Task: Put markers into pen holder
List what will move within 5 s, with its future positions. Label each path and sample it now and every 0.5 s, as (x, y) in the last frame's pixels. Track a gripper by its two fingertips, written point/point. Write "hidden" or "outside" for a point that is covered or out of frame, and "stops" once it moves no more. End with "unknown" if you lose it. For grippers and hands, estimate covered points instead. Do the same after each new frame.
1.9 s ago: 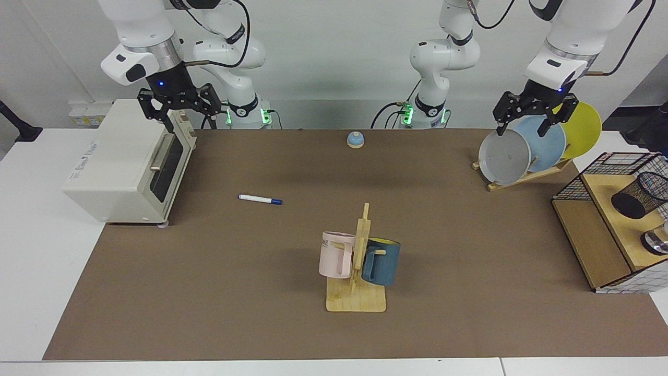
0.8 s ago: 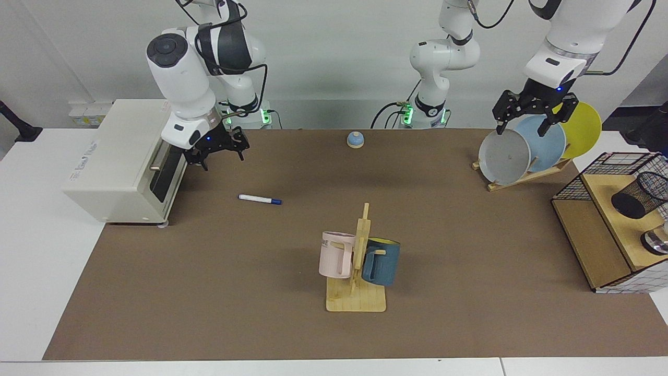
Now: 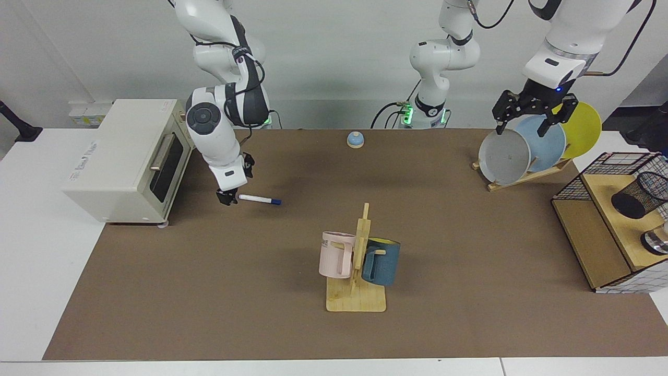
white marker with blue cap: (260, 200) (260, 200) (260, 200) (258, 200) (270, 205) (307, 197) (330, 188) (349, 178) (382, 155) (394, 145) (394, 144)
robot's left gripper: (500, 133)/(539, 135) (499, 134)/(538, 136) (498, 134)/(536, 136) (497, 134)/(536, 136) (497, 134)/(536, 137) (487, 134)/(525, 139) (465, 136)/(502, 144) (443, 125)/(471, 147) (437, 123)/(444, 148) (425, 125)/(426, 149) (411, 127)/(411, 149)
robot's right gripper: (235, 201)/(249, 178) (243, 210)/(254, 187) (241, 205)/(248, 190) (241, 200)/(243, 196) (253, 205)/(255, 200) (288, 197)/(291, 193) (310, 190)/(312, 186) (329, 181)/(331, 177) (362, 160)/(363, 156) (374, 151)/(375, 147) (375, 151)/(376, 147)

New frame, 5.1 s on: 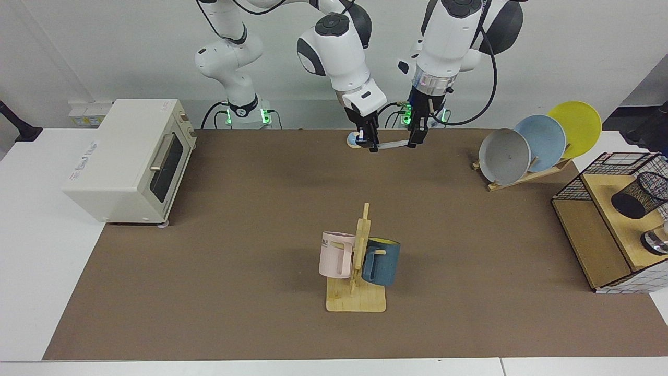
white marker with blue cap: (394, 144) (396, 142) (398, 143) (418, 149) (461, 158) (506, 162) (541, 162) (583, 161) (634, 164) (659, 176) (664, 178)
robot's left gripper: (411, 130)/(410, 147) (411, 140)/(412, 144) (414, 140)/(415, 145) (430, 144)/(430, 149) (476, 151)/(479, 156) (521, 153)/(525, 157) (557, 150)/(562, 154) (593, 146)/(598, 150) (665, 145)/outside outside outside
robot's right gripper: (375, 151)/(376, 147) (376, 149)/(377, 145) (375, 152)/(378, 144) (345, 172)/(356, 148) (269, 197)/(291, 174) (225, 200)/(256, 185) (208, 167)/(244, 164) (195, 144)/(233, 144) (196, 143)/(233, 142) (184, 143)/(221, 144) (183, 143)/(220, 144)

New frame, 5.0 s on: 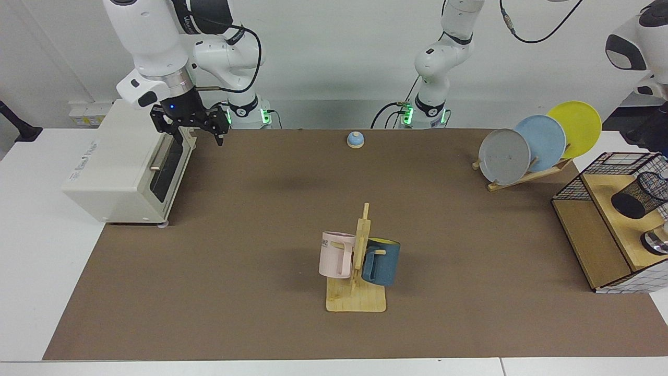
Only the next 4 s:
white marker with blue cap: (664, 178) (656, 185) (646, 193) stops
robot's left gripper: outside outside outside (596, 141)/(640, 156) (556, 148)/(601, 155) (525, 154)/(564, 156) (514, 148)/(551, 149) (499, 143)/(537, 145) (486, 141)/(524, 144)
robot's right gripper: (183, 143)/(220, 144) (183, 143)/(220, 144) (183, 143)/(220, 144) (183, 143)/(220, 144) (174, 139)/(210, 141) (174, 132)/(211, 133) stops

